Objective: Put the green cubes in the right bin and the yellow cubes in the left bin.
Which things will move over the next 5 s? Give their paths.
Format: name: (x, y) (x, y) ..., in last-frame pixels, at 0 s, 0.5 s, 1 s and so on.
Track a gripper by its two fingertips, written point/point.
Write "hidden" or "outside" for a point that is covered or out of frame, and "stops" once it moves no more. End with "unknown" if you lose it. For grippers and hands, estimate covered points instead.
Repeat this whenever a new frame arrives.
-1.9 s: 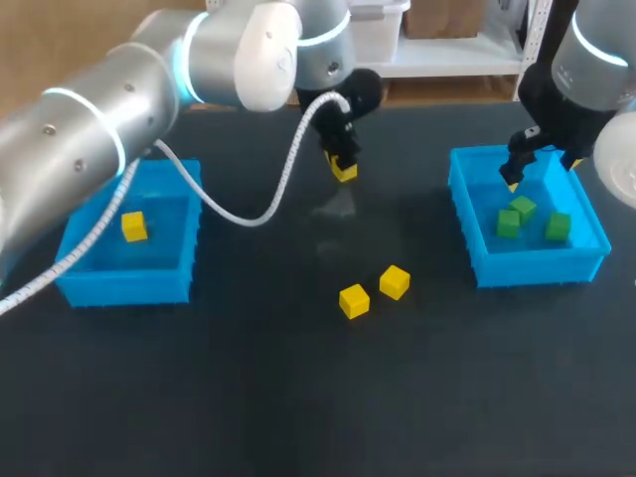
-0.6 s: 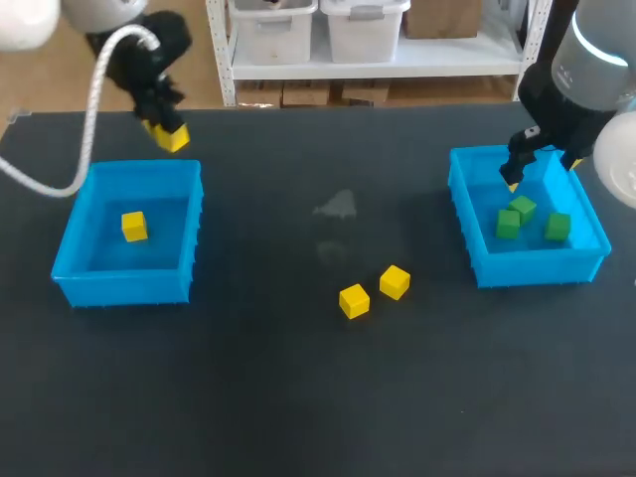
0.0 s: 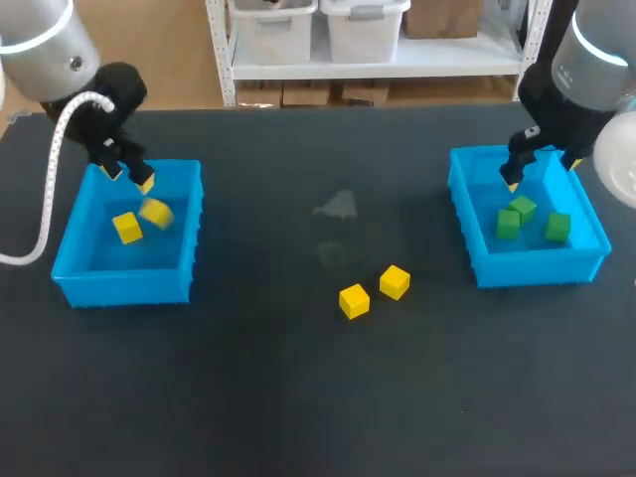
yellow cube: (156, 213) (182, 207) stops
yellow cube: (395, 282) (395, 282) (395, 282) (395, 282) (395, 282) (395, 282) (395, 282) (394, 282) (393, 281) (392, 280) (367, 254)
robot's left gripper: (116, 175)/(143, 188) (136, 152)/(173, 178) (212, 126)/(235, 161) (273, 147)/(290, 185) (310, 183)/(323, 226) (344, 213)/(358, 260) (364, 230)/(378, 277) (372, 244)/(389, 292) (382, 249)/(405, 296) (384, 260)/(404, 294) (389, 262)/(399, 278)

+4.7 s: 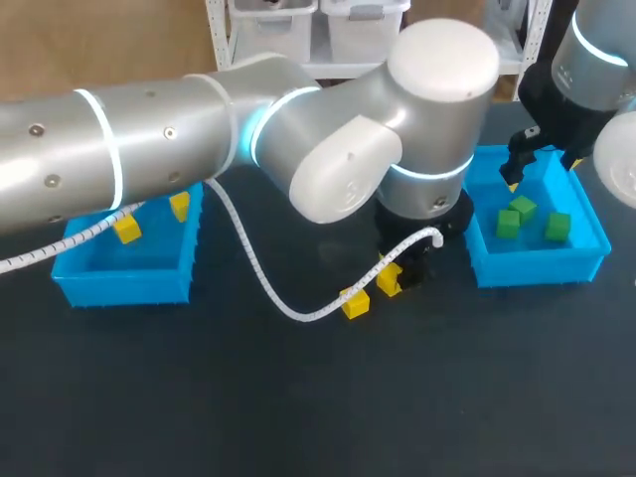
yellow cube: (392, 279) (351, 237) (311, 195) (243, 166) (173, 165) (149, 177) (149, 191) (149, 206) (149, 212) stops
robot's left gripper: (386, 266)/(398, 286) (385, 247)/(395, 263) (326, 182)/(338, 196) (232, 153)/(249, 164) (158, 157)/(177, 165) (134, 162)/(162, 173) (202, 160)/(242, 191) (277, 177)/(306, 217) (315, 216)/(340, 259) (327, 244)/(352, 289) (332, 268)/(359, 313)

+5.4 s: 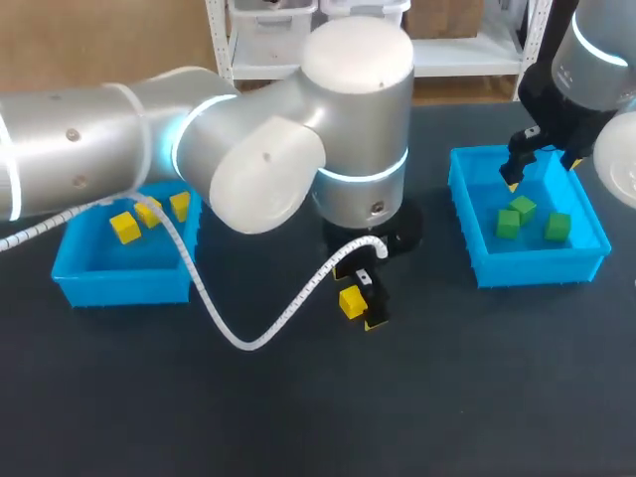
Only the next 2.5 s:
yellow cube: (354, 301) (354, 301) (318, 256) (281, 212) (222, 185) (173, 167)
robot's left gripper: (341, 276)/(368, 322) (346, 292)/(356, 308) (326, 259)/(337, 273) (274, 207)/(289, 218) (211, 184)/(229, 190) (162, 167)/(181, 170)

